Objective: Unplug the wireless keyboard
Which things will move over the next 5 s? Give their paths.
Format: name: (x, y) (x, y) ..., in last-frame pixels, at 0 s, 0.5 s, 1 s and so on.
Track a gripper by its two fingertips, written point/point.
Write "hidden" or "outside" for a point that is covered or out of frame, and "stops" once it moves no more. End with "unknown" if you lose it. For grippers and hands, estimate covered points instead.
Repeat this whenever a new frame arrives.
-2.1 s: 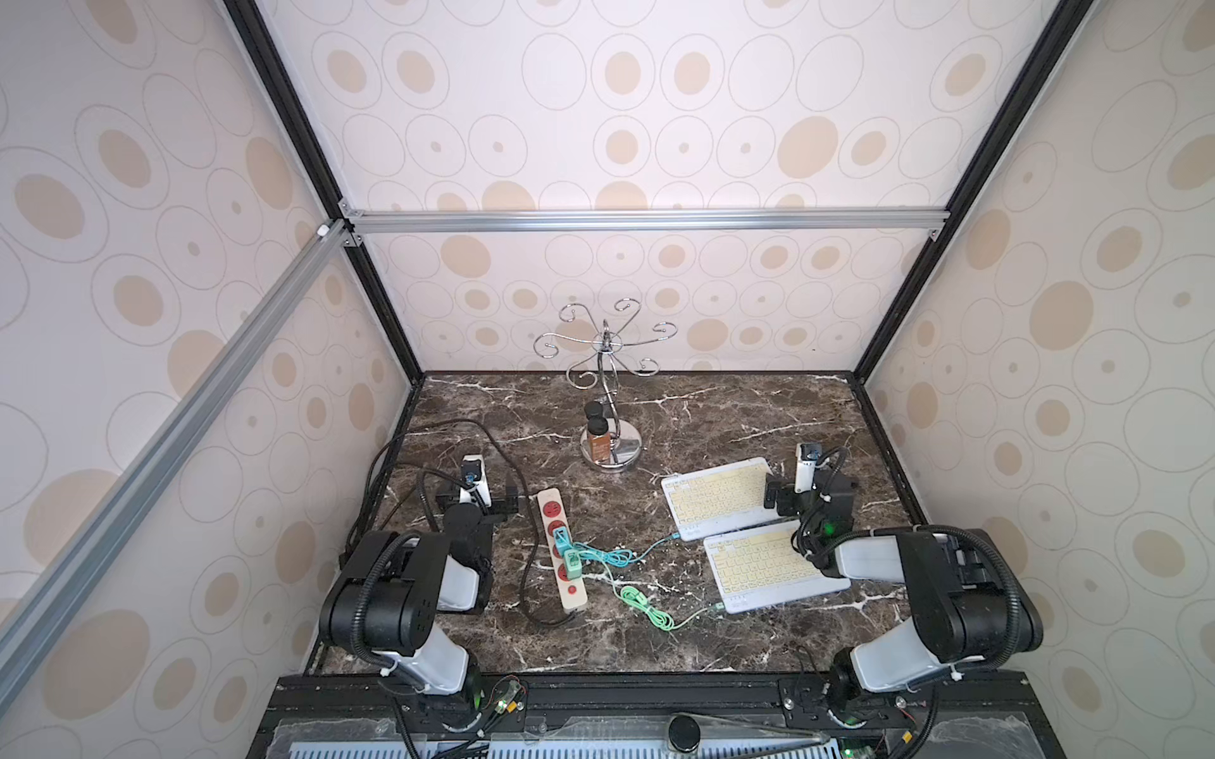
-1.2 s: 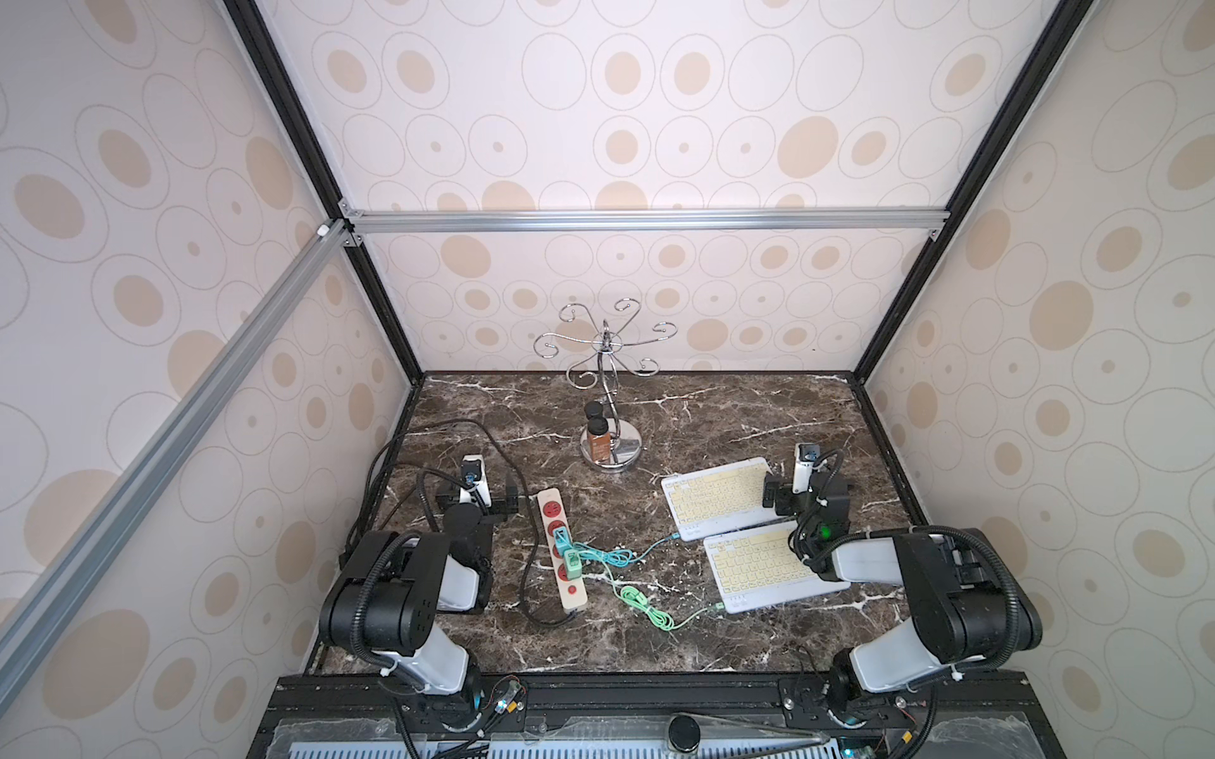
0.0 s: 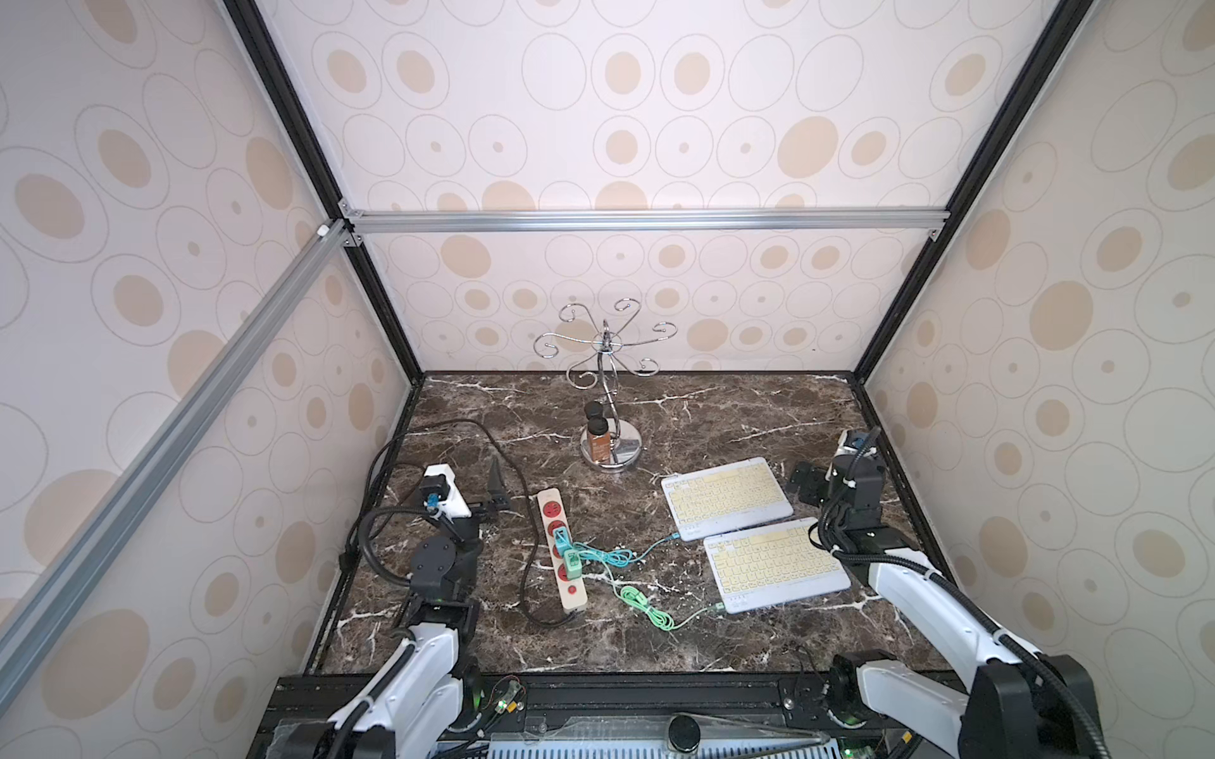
robot's left gripper: (440, 464)/(494, 459) (474, 480)/(516, 473) (461, 480)/(500, 461) (510, 486)/(552, 486) (584, 499)/(613, 519) (627, 522)/(649, 544) (674, 575)/(690, 600) (695, 607)/(705, 628) (706, 607)/(715, 627) (711, 604)/(717, 617) (700, 599)/(707, 612)
robot's right gripper: (802, 459)/(851, 473) (796, 480)/(843, 499) (812, 495)/(859, 520) (806, 498)/(852, 522) stops

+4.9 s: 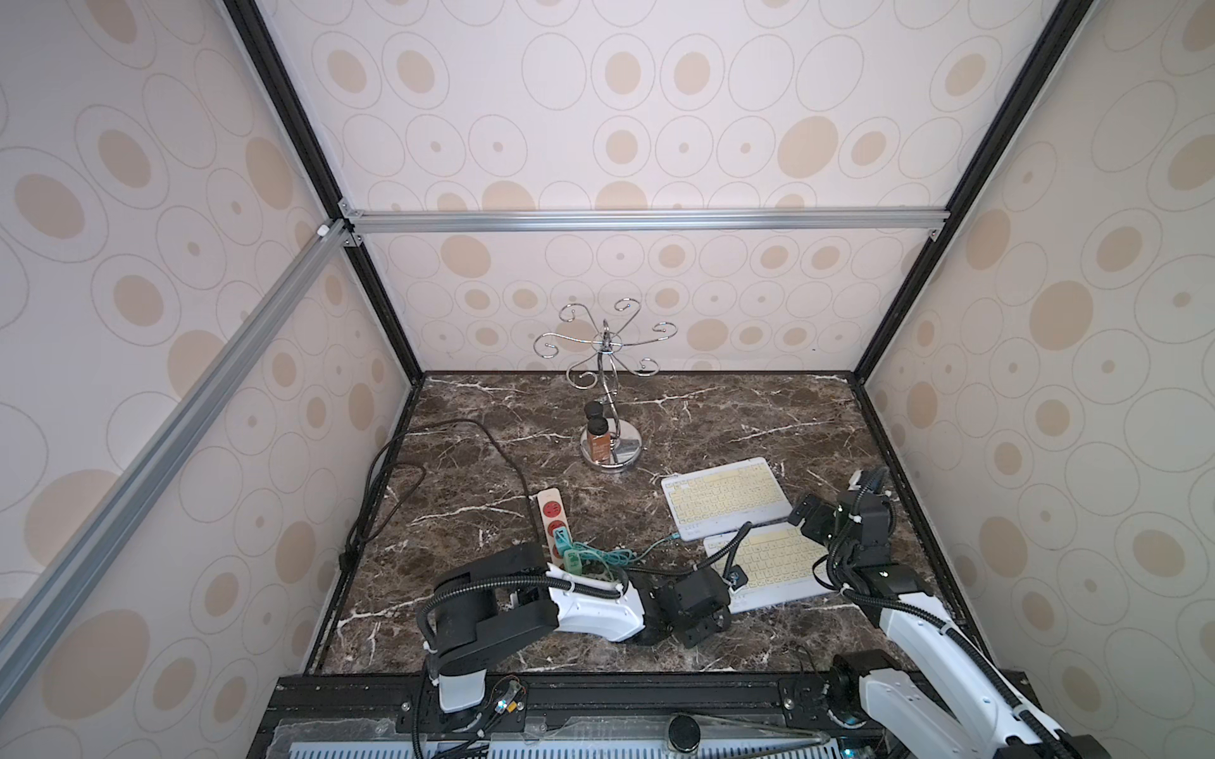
white keyboard with yellow keys: (775, 564) (775, 564) (775, 564) (775, 564) (773, 565) (766, 566) (756, 559) stops
robot's left gripper: (704, 599)/(711, 612) (685, 606)/(693, 621) (696, 614)/(700, 621) (695, 611)/(696, 612) (688, 602)/(688, 602) (671, 589)/(671, 589) (674, 577)/(674, 577) (661, 565)/(661, 565) (661, 565)/(661, 565) (668, 572)/(668, 572) (674, 575)/(674, 575)
robot's right gripper: (804, 493)/(850, 516) (804, 493)/(850, 515) (805, 493)/(851, 516) (805, 493)/(851, 516) (811, 500)/(857, 526) (792, 520)/(833, 547) (775, 561)/(810, 588) (717, 593)/(761, 604) (701, 580)/(742, 596) (696, 567)/(731, 588) (710, 561)/(738, 588)

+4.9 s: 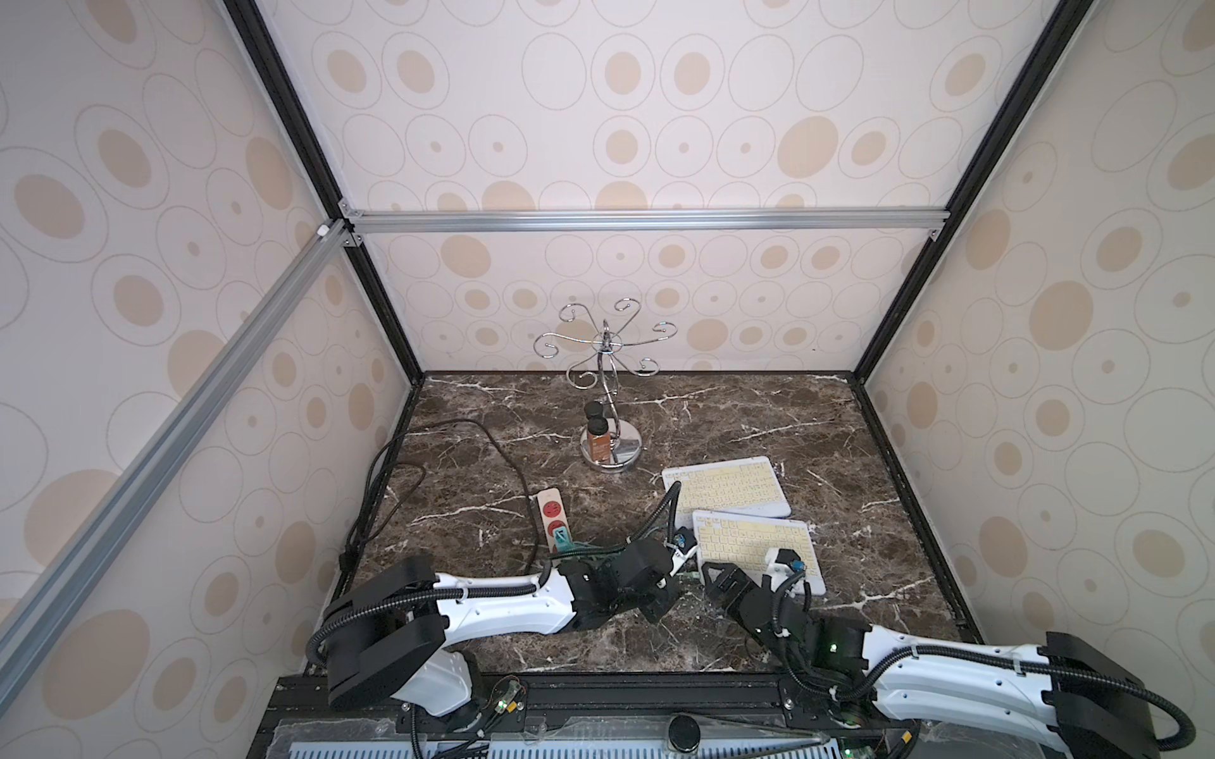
white keyboard with yellow keys: (757, 552) (759, 553) (759, 554) (763, 551) (764, 535) (767, 511) (775, 486) (784, 457) (791, 419) (752, 429) (737, 438)
robot's left gripper: (674, 575)/(674, 575) (677, 580)/(677, 580) (678, 581)/(678, 581) (680, 589)/(680, 589) (688, 594)/(688, 594) (688, 580)/(693, 589) (620, 523)/(666, 554) (613, 532)/(656, 567) (649, 525)/(689, 563) (665, 542)/(693, 584) (663, 538)/(690, 575)
robot's right gripper: (707, 563)/(736, 589) (719, 558)/(741, 589) (722, 553)/(741, 584) (727, 555)/(740, 578) (733, 563)/(739, 572) (737, 557)/(738, 558) (735, 541)/(736, 543) (748, 498)/(749, 499) (755, 472)/(757, 472) (715, 483)/(716, 484) (706, 490)/(708, 490)

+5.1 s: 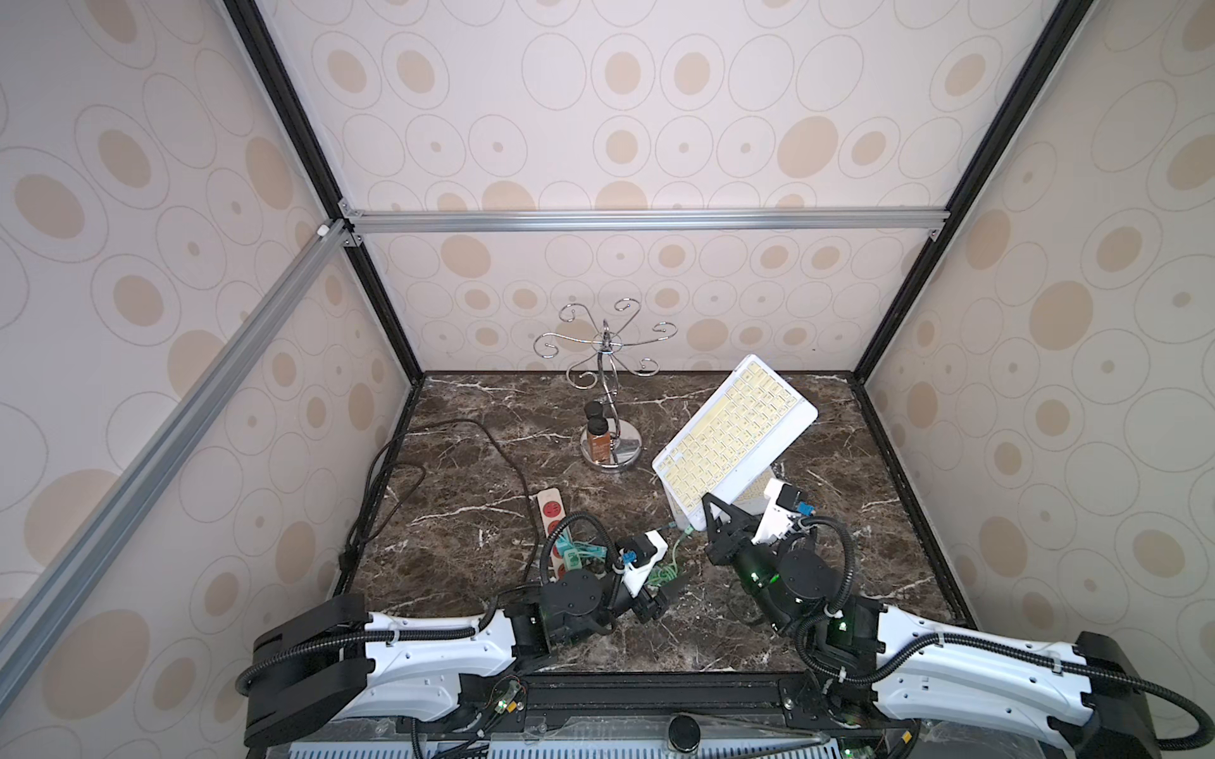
white keyboard with yellow keys: (735, 440) (716, 457) (712, 463) (707, 465) (707, 466) (711, 468) (714, 467) (715, 468) (716, 469) stops
robot's left gripper: (665, 536)/(691, 569) (675, 543)/(691, 566) (678, 548)/(691, 567) (680, 548)/(691, 563) (682, 551)/(685, 554) stops
robot's right gripper: (704, 492)/(706, 492) (692, 507)/(693, 507) (690, 513)/(691, 513) (686, 515)/(687, 515) (686, 516)/(687, 516) (689, 515)/(690, 515) (691, 514)/(692, 514) stops

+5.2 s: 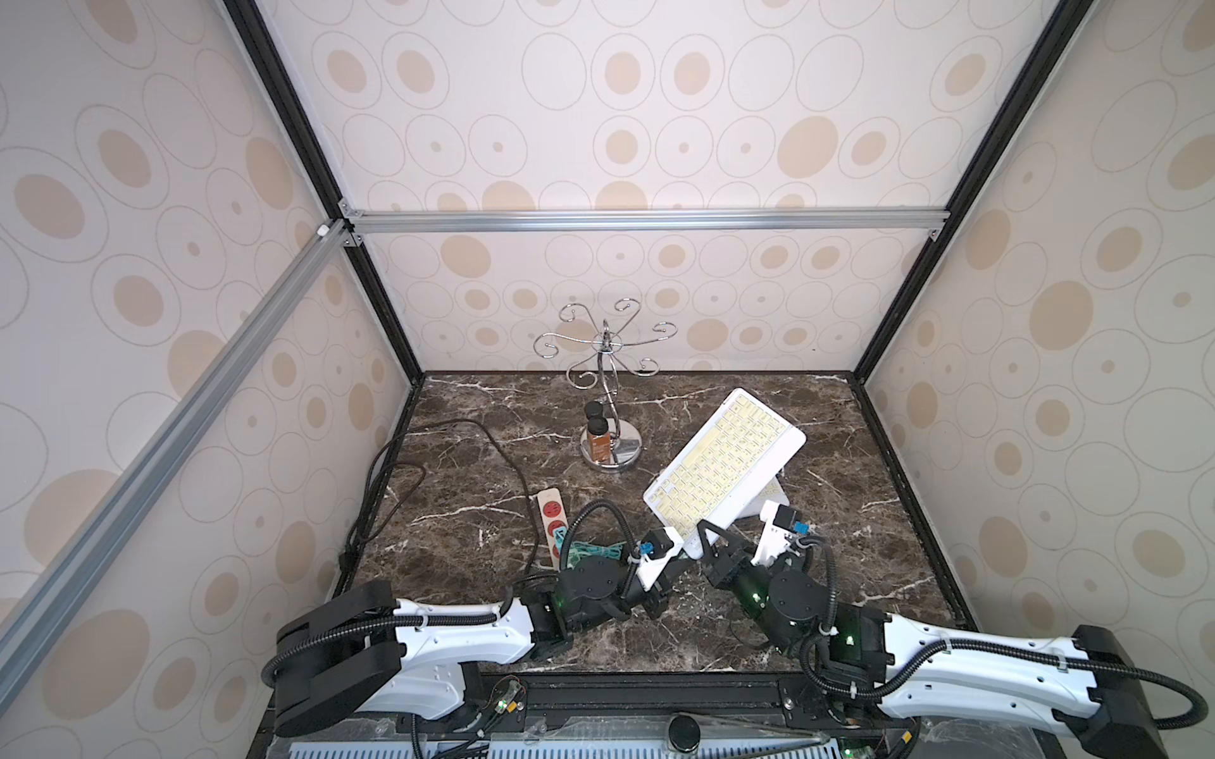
white keyboard with yellow keys: (725, 472) (748, 471) (784, 475) (812, 505) (809, 532) (801, 534) (797, 539) (792, 534) (771, 542) (759, 550) (759, 550)
robot's right gripper: (701, 517)/(702, 517) (706, 518)/(707, 518) (738, 510)/(740, 511) (773, 534)/(774, 536) (774, 567)/(775, 568) (769, 568)/(770, 569) (756, 567)/(757, 568) (760, 563)/(761, 565) (748, 562)/(754, 571) (750, 566)/(760, 580) (761, 513)/(779, 533)

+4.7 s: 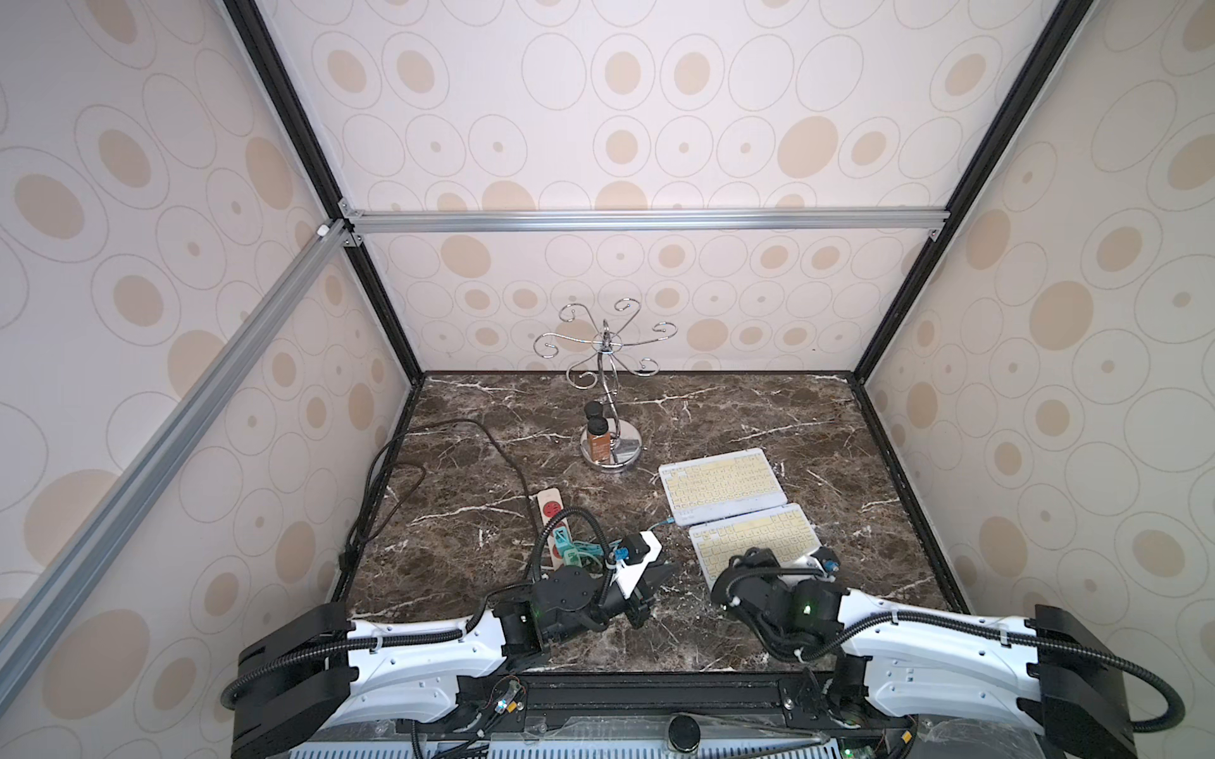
robot's left gripper: (676, 560)/(677, 562) (680, 571)/(681, 573) (694, 572)/(695, 573) (697, 574)/(699, 576) (700, 577)/(701, 578) (693, 572)/(706, 586) (664, 543)/(686, 568) (577, 502)/(616, 519) (529, 488)/(569, 492) (522, 500)/(551, 496) (533, 504)/(547, 500)
robot's right gripper: (754, 548)/(769, 571) (754, 498)/(777, 513) (740, 519)/(765, 526) (753, 535)/(776, 546) (761, 547)/(783, 560) (752, 535)/(784, 549) (725, 545)/(762, 552) (656, 559)/(697, 552) (622, 587)/(654, 576) (591, 617)/(613, 607) (563, 593)/(586, 584)

